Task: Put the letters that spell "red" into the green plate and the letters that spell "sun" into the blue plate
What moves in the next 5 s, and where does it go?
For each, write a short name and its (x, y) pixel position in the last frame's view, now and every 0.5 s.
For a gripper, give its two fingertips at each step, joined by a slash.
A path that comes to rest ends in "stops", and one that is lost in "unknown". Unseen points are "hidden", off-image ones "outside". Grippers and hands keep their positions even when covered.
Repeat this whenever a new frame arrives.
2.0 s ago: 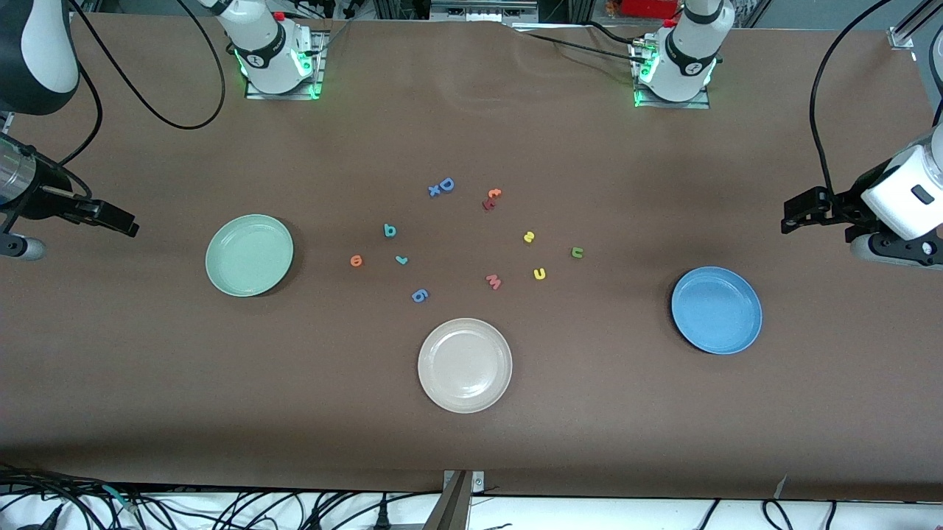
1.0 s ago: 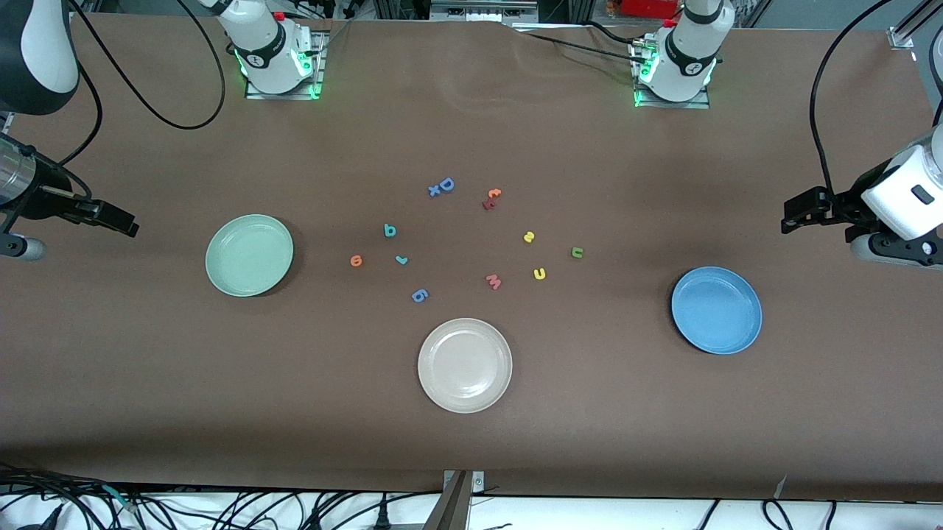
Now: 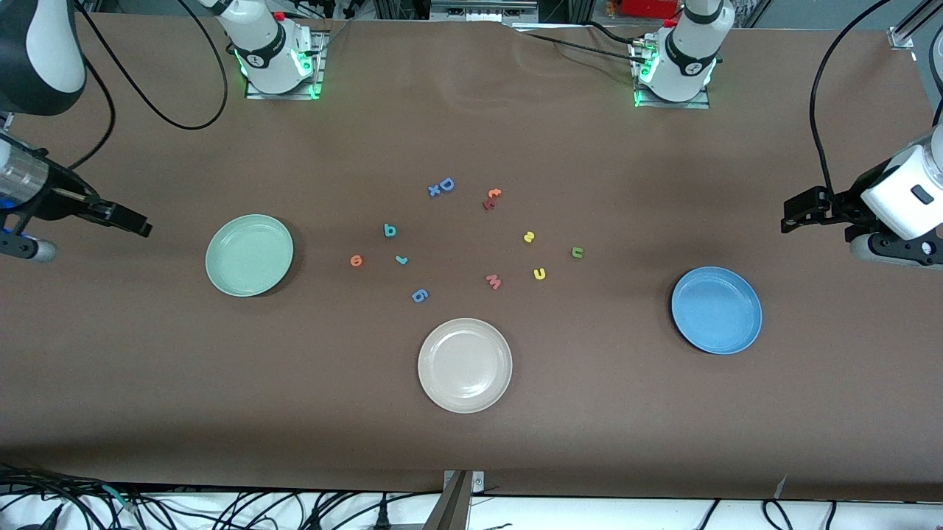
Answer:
robot's left gripper: (783, 227)/(842, 236) (781, 226)/(839, 234) (770, 225)/(826, 234) (718, 234)/(768, 240) (665, 248)/(713, 255) (634, 254)/(679, 259) (596, 260)/(637, 265) (576, 256)/(615, 260) (564, 245)/(601, 250) (556, 248)/(593, 254) (549, 249)/(585, 255)
robot's right gripper: (100, 218)/(147, 232) (207, 221)/(249, 240) (318, 223)/(355, 245) (361, 225)/(394, 244) (371, 225)/(400, 242) (373, 226)/(397, 240) (375, 227)/(399, 242) (381, 228)/(400, 241) (383, 227)/(401, 240) (389, 231)/(397, 236) (383, 229)/(391, 235)

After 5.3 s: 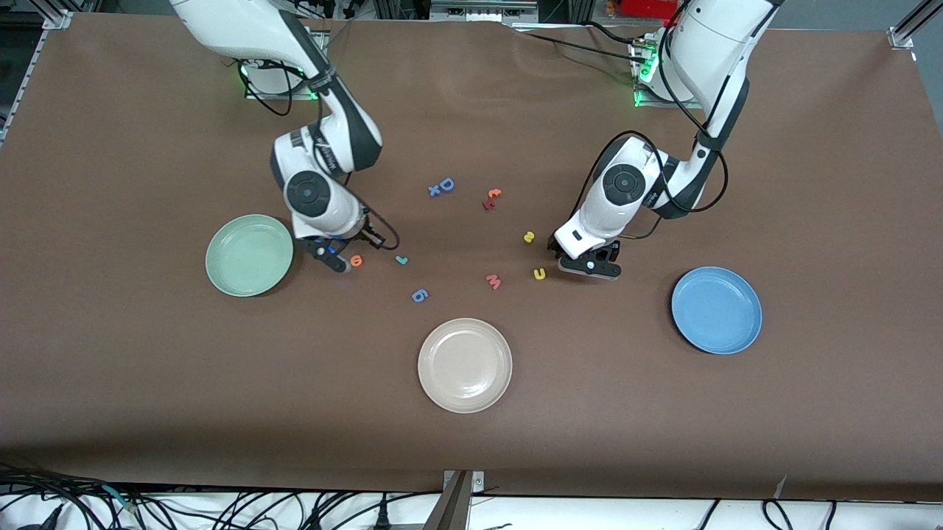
robot's left gripper: (557, 253)/(593, 260) (559, 251)/(593, 258) (566, 252)/(587, 256) (570, 252)/(584, 255) (571, 253)/(582, 255) (586, 260)/(596, 262) (626, 271)/(638, 274) (659, 278)/(671, 282) (696, 293)/(707, 298) (700, 295)/(721, 305) (689, 292)/(728, 309)
robot's right gripper: (363, 231)/(371, 237) (276, 240)/(287, 245) (257, 240)/(268, 245) (258, 240)/(278, 248) (277, 242)/(305, 256) (319, 251)/(345, 266) (340, 252)/(364, 268) (343, 255)/(364, 270) stops

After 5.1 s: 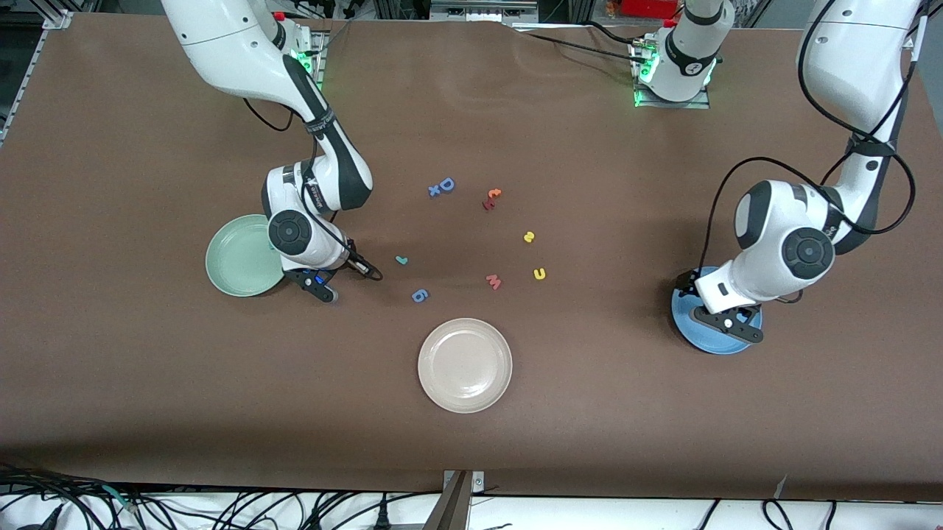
robot's left gripper: (682, 292)/(721, 309) (630, 287)/(670, 297) (573, 271)/(612, 273) (550, 274)/(588, 270) (535, 277)/(571, 273) (528, 274)/(563, 270) (526, 274)/(558, 271) (527, 273)/(554, 271) (529, 273)/(549, 271) stops
robot's right gripper: (348, 254)/(364, 265) (349, 255)/(359, 262) (321, 251)/(331, 257) (250, 244)/(262, 250) (237, 245)/(249, 250) (232, 242)/(258, 253) (289, 239)/(318, 255) (347, 247)/(375, 268) (378, 245)/(404, 264) (386, 250)/(408, 265) (389, 251)/(411, 266)

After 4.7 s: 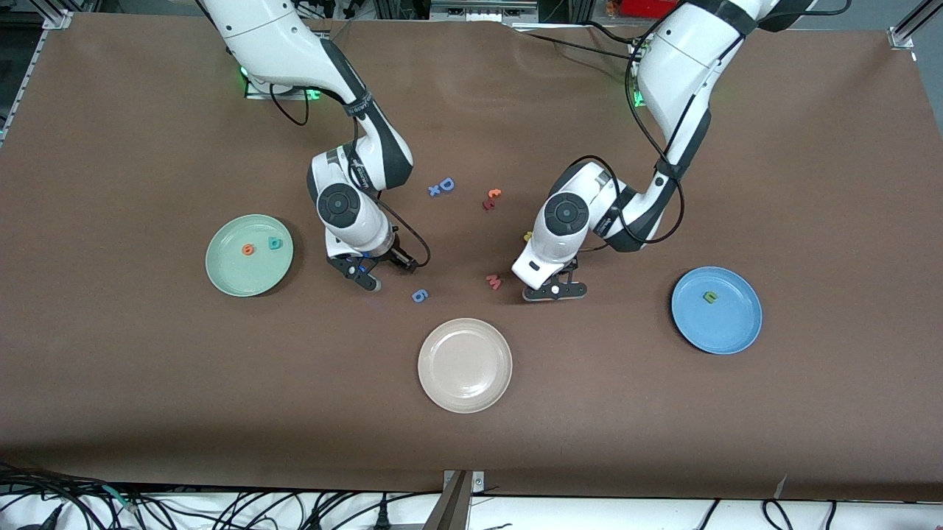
robot's left gripper: (534, 274)/(545, 274) (534, 274)/(545, 274) (546, 279)/(557, 279) (583, 289)/(594, 290) (637, 296)/(648, 299) (679, 298)/(689, 303) (698, 299)/(713, 307) (700, 297)/(739, 315) (680, 297)/(719, 313) (628, 288)/(668, 297) (585, 267)/(624, 277)
robot's right gripper: (387, 251)/(409, 266) (390, 251)/(412, 265) (393, 254)/(410, 265) (398, 257)/(407, 263) (397, 257)/(406, 263) (332, 250)/(343, 256) (255, 245)/(266, 249) (217, 243)/(228, 246) (214, 245)/(235, 250) (191, 246)/(227, 254) (143, 242)/(181, 251)

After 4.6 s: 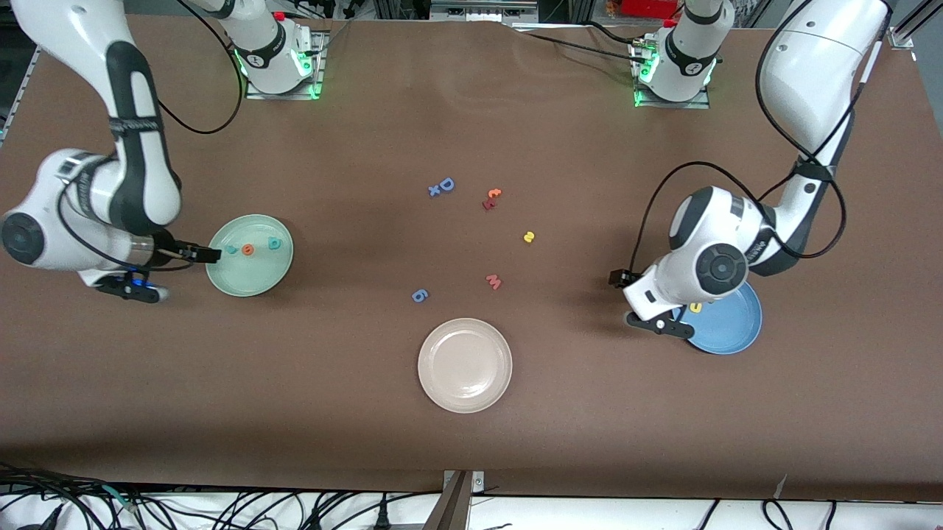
robot's left gripper: (619, 283)/(658, 293) (576, 261)/(615, 271) (530, 231)/(568, 244) (512, 225)/(547, 239) (513, 226)/(546, 242) (512, 228)/(544, 243) (518, 228)/(546, 243) (518, 228)/(544, 242) stops
robot's right gripper: (182, 245)/(219, 254) (136, 242)/(175, 250) (122, 244)/(164, 252) (122, 244)/(164, 252) (122, 244)/(164, 252) (115, 247)/(157, 255) (102, 246)/(146, 253) (78, 233)/(126, 239) (71, 229)/(125, 231) (77, 229)/(130, 232) (79, 235)/(132, 239)

